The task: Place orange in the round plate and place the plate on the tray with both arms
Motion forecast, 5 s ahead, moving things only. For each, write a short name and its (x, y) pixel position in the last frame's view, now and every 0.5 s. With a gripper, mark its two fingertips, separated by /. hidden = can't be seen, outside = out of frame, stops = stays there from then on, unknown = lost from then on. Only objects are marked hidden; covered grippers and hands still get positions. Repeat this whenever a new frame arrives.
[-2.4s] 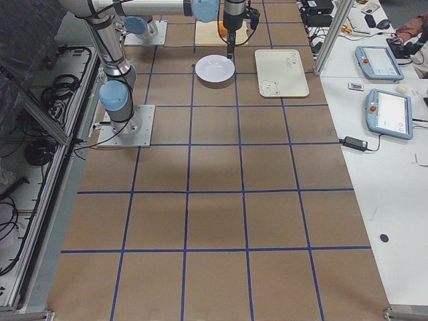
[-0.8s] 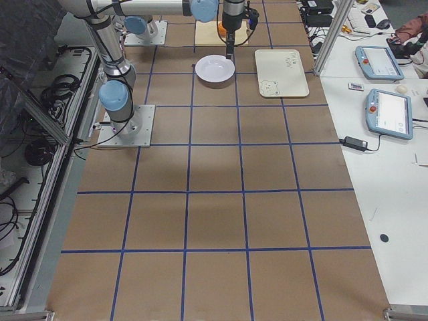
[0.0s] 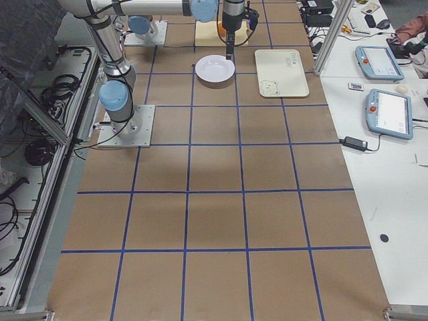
orange: (223, 28) (223, 28) (223, 28) (224, 27) (222, 38) (214, 55) (211, 63) (212, 66) (213, 68) (213, 68) hidden
robot's left gripper: outside/(233, 7) (225, 19)/(227, 27) (224, 26)/(224, 34) (224, 26)/(224, 33) (222, 39)/(225, 45) (211, 57)/(214, 63) (212, 65)/(215, 71) (216, 58)/(220, 66) (221, 27)/(225, 34) (224, 1)/(228, 9) outside
robot's right gripper: (229, 46)/(228, 60) (229, 46)/(228, 59) (229, 46)/(228, 59) (229, 47)/(228, 60) (229, 47)/(228, 60) (229, 47)/(229, 60) (230, 47)/(229, 61) (231, 51)/(230, 64) (232, 58)/(231, 71) (238, 62)/(237, 78) (237, 70)/(237, 86)

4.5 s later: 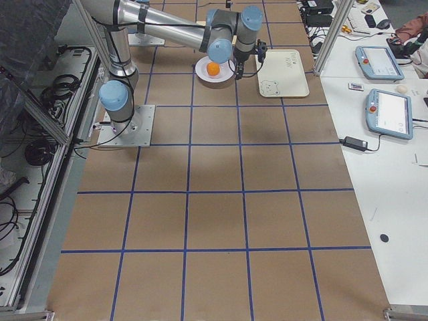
orange: (213, 68) hidden hidden hidden hidden hidden hidden hidden (265, 49) (268, 54) (272, 61)
round white plate: (215, 69) (215, 69) (215, 69) (215, 69) (215, 67) (216, 65) (226, 58) (238, 53) (260, 54) (273, 59) (277, 66)
robot's left gripper: (224, 1)/(227, 9) outside outside outside stops
robot's right gripper: (238, 63)/(237, 79) (237, 70)/(236, 87) (232, 70)/(233, 86) (226, 71)/(227, 85) (225, 71)/(225, 83) (225, 76)/(225, 78) (234, 69)/(234, 71) (249, 58)/(249, 59) (268, 62)/(268, 63) (281, 70)/(281, 72) (280, 76)/(280, 77)

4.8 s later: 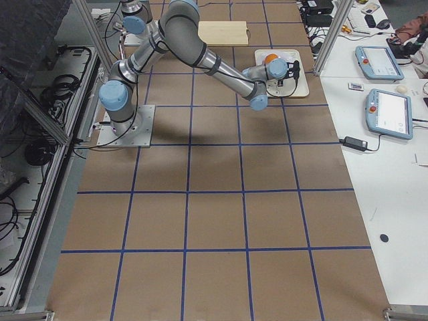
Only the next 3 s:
robot's right gripper: (281, 75)/(281, 76) (280, 77)/(280, 78) (282, 75)/(282, 81) (286, 67)/(287, 83) (277, 60)/(276, 76) (253, 49)/(252, 64) (239, 46)/(238, 60)

